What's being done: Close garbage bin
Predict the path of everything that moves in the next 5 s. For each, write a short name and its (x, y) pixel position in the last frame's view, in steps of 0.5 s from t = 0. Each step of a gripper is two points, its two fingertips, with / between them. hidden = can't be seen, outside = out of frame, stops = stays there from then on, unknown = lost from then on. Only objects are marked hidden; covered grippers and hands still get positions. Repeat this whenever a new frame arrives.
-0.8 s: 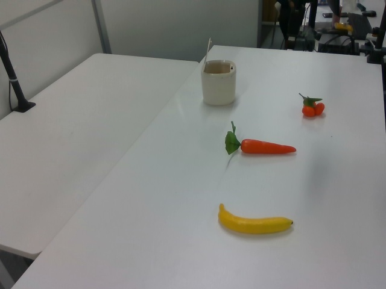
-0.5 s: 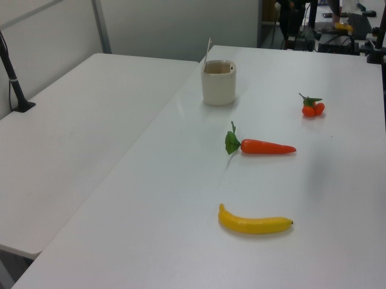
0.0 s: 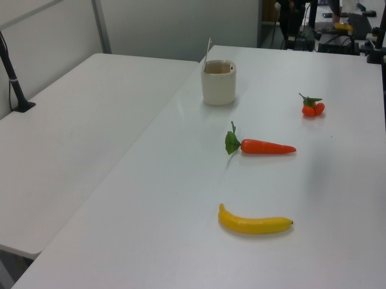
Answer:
gripper: (294, 37)/(290, 48) (291, 46)/(290, 49) (289, 46)/(289, 46) (276, 40)/(276, 40) (248, 30)/(248, 30) (230, 26)/(230, 26) (214, 26)/(214, 26) (204, 31)/(204, 31) (202, 39)/(202, 39) (203, 41)/(203, 41) (208, 41)/(208, 41)

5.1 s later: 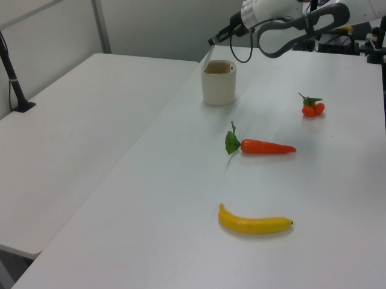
white garbage bin lid: (209, 57) (215, 61) (217, 65) stops
gripper: (211, 43)/(211, 43) (222, 52)/(222, 52) (229, 59)/(228, 59) (230, 62)/(230, 62) (231, 64)/(231, 64) (230, 64)/(230, 64) (230, 53)/(230, 53) (243, 46)/(243, 46) (282, 42)/(274, 47) (313, 33)/(300, 40) (309, 35)/(299, 43)

